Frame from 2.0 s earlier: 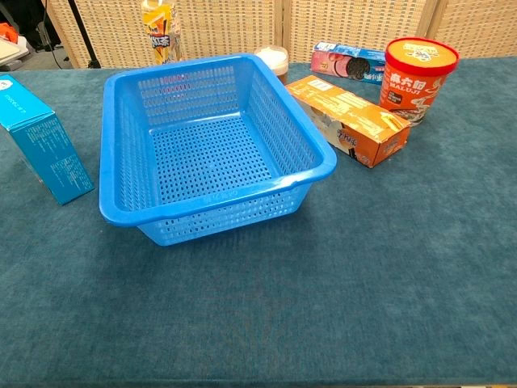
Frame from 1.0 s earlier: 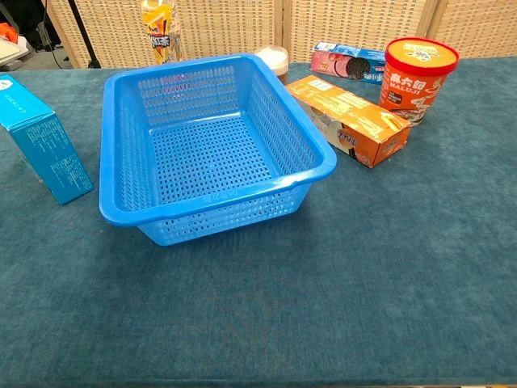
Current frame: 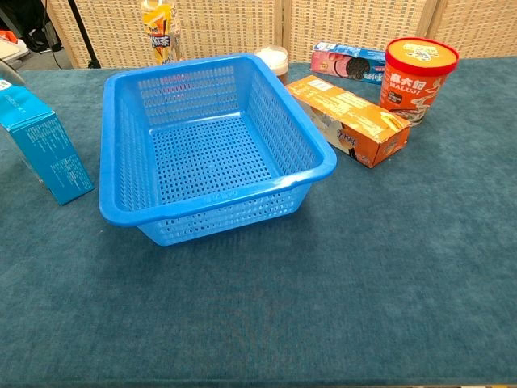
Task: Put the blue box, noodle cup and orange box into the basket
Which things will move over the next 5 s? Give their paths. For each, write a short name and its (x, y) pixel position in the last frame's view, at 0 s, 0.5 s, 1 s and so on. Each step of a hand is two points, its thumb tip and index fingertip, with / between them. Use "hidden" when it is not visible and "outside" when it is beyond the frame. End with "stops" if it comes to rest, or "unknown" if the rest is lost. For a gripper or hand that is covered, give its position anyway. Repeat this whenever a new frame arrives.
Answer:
blue cookie box: (39, 138) (40, 137) (42, 132) (44, 123) (58, 74) (110, 48) (127, 95) (143, 134) (140, 143) (132, 145) (135, 144)
blue plastic basket: (210, 147) (210, 147) (210, 147) (210, 147) (212, 146) (213, 145) (196, 146) (182, 147) stops
left robot hand: (0, 129)/(23, 84) (0, 118)/(40, 71) (1, 120)/(47, 84) (3, 106)/(35, 73) (11, 48)/(44, 26) (60, 22)/(94, 0) (80, 73)/(115, 37) (63, 106)/(110, 49) outside outside outside

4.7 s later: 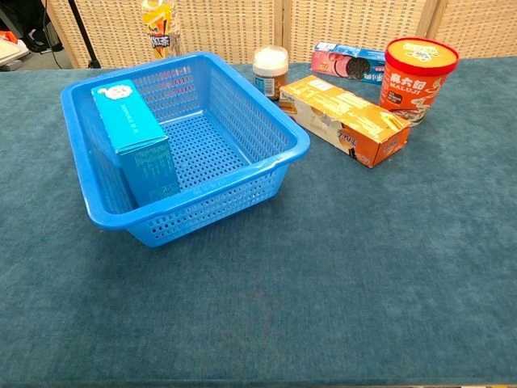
red noodle cup: (415, 80) (415, 80) (415, 80) (415, 80) (415, 80) (415, 80) (413, 80) (414, 81) (422, 79) (434, 57) (438, 17)
right robot hand: outside outside outside (445, 95)/(416, 36) (427, 85)/(404, 31) (418, 82)/(398, 27) (418, 89)/(396, 36) (422, 93)/(398, 37) (431, 91)/(406, 33) (446, 69)/(418, 18) (457, 24)/(425, 0)

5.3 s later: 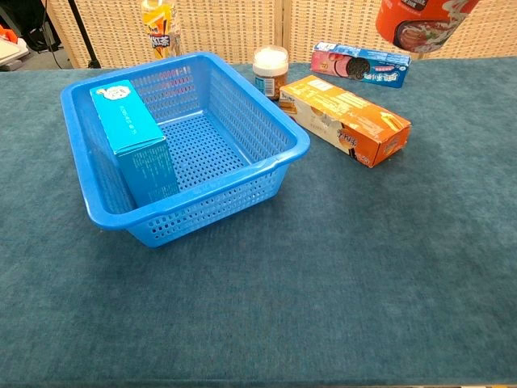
red noodle cup: (432, 0) (392, 34) (326, 53) (276, 70) (225, 127) (218, 162) stops
right robot hand: (454, 0)/(420, 0) (414, 54)/(388, 0) (343, 74)/(327, 0) (292, 95)/(283, 0) (294, 82)/(286, 0) (326, 78)/(311, 0) (455, 91)/(412, 8) (440, 99)/(402, 46) (423, 94)/(391, 54) (412, 110)/(378, 65) (411, 136)/(372, 81)

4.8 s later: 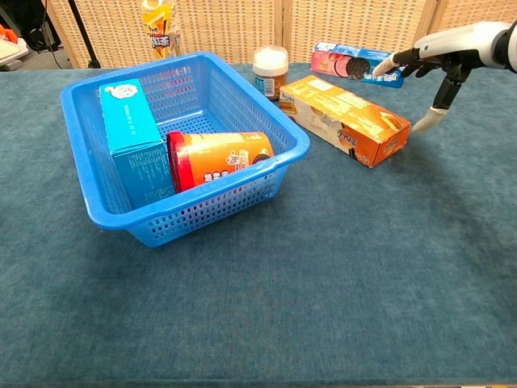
long orange box: (345, 120) (345, 120) (344, 121) (360, 136) (367, 144) (368, 145) (368, 145) (365, 140) (379, 151) (396, 162) (403, 165)
right robot hand: (413, 131)/(374, 74) (410, 145)/(369, 90) (409, 162)/(364, 108) (438, 180)/(382, 129) (486, 189)/(418, 133) (465, 178)/(400, 124) (427, 178)/(372, 128) (411, 166)/(362, 116) (431, 186)/(376, 132) (484, 206)/(421, 145) (495, 175)/(444, 112)

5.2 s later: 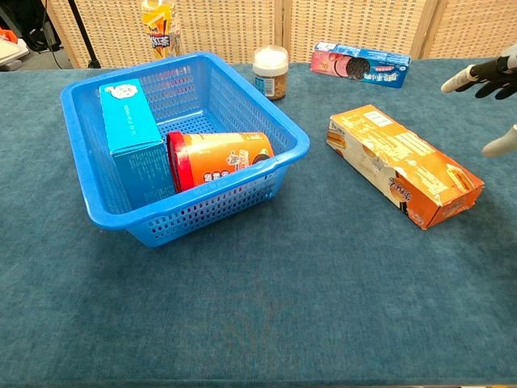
long orange box: (403, 165) (403, 165) (403, 165) (403, 164) (404, 149) (413, 141) (426, 115) (408, 76) (349, 42) (288, 37) (200, 53)
right robot hand: (484, 151)/(443, 89) (447, 163)/(427, 109) (417, 171)/(411, 120) (400, 185)/(403, 128) (396, 182)/(402, 125) (402, 174)/(414, 118) (412, 148)/(431, 89) (392, 112)/(421, 43) (334, 80)/(372, 0) (274, 81)/(313, 0) (186, 95)/(224, 6)

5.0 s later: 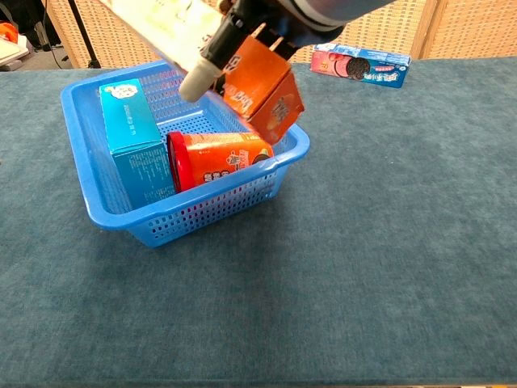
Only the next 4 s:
long orange box: (200, 53) (158, 57) (158, 71) (163, 113) (183, 111) (189, 108) stops
right robot hand: (186, 95)/(224, 6) (144, 97)/(184, 9) (144, 94)/(180, 17) (144, 86)/(173, 23) (164, 68)/(191, 10) (243, 48)/(260, 0) (375, 47)/(373, 0) outside outside

